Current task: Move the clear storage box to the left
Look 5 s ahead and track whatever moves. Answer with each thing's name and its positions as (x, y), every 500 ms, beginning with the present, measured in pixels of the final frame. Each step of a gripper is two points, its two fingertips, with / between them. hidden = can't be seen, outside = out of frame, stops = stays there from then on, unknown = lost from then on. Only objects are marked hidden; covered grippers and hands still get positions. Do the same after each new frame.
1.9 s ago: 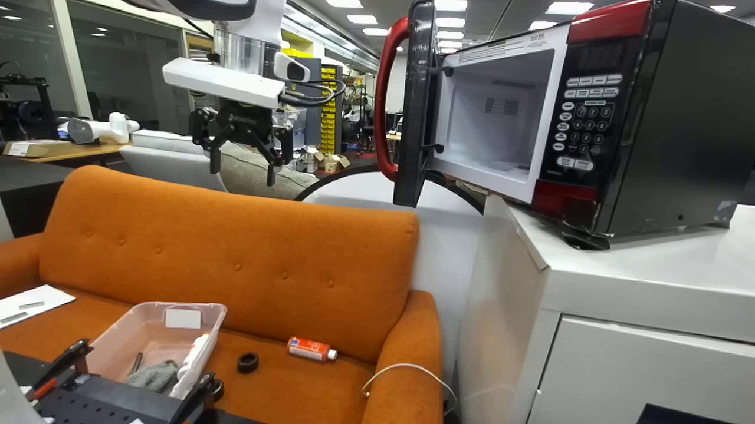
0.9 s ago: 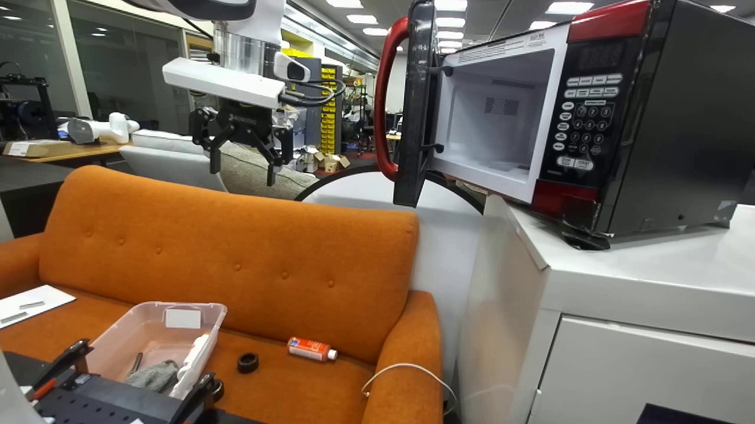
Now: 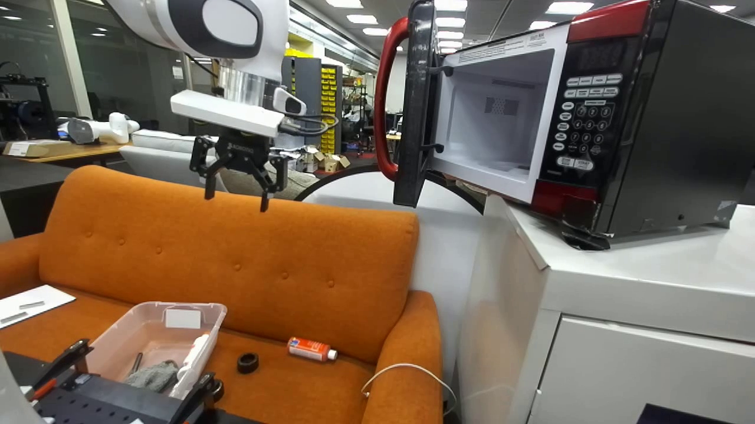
gripper: (263, 208)/(214, 198) (269, 233)/(224, 227) (269, 233)/(225, 227) (269, 263)/(231, 257) (271, 267)/(235, 262) (266, 277)/(231, 271) (255, 291)/(221, 286) (256, 290)/(222, 284) (238, 315)/(205, 308) (236, 343)/(205, 333) (233, 346)/(201, 336)

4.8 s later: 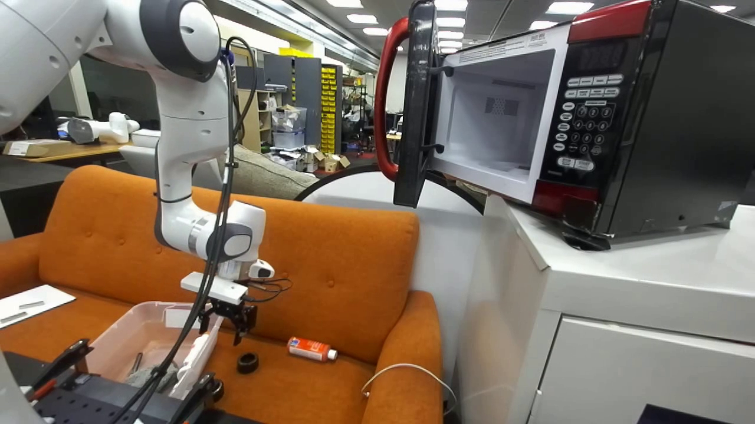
gripper: (236, 342)/(205, 332) (227, 362)/(196, 351) (227, 371)/(196, 359) (223, 372)/(193, 360) (221, 380)/(191, 367) (236, 360)/(208, 345) (236, 356)/(209, 341) (234, 369)/(207, 352) (233, 376)/(207, 359) (232, 376)/(205, 359) (216, 370)/(187, 355)

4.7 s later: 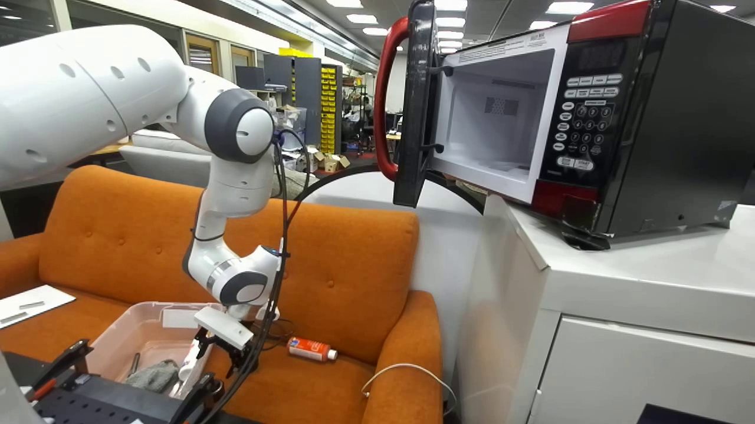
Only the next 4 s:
clear plastic storage box: (152, 350) (146, 348) (140, 347) (137, 346) (129, 345) (117, 344) (103, 343) (88, 339) (87, 339)
grey cloth: (152, 377) (147, 375) (141, 374) (139, 373) (132, 372) (121, 370) (111, 368) (103, 363) (104, 362)
white bottle: (192, 358) (187, 357) (181, 357) (178, 356) (168, 355) (157, 354) (146, 353) (135, 349) (136, 348)
dark marker: (134, 365) (132, 362) (129, 358) (129, 357) (127, 356) (116, 355) (97, 357) (79, 356) (78, 356)
gripper: (229, 374)/(201, 357) (211, 369)/(181, 355) (199, 361)/(168, 347) (188, 354)/(156, 341) (179, 358)/(157, 351) (164, 361)/(158, 359) (154, 354)/(148, 352) (146, 344)/(140, 343) (153, 335)/(139, 333)

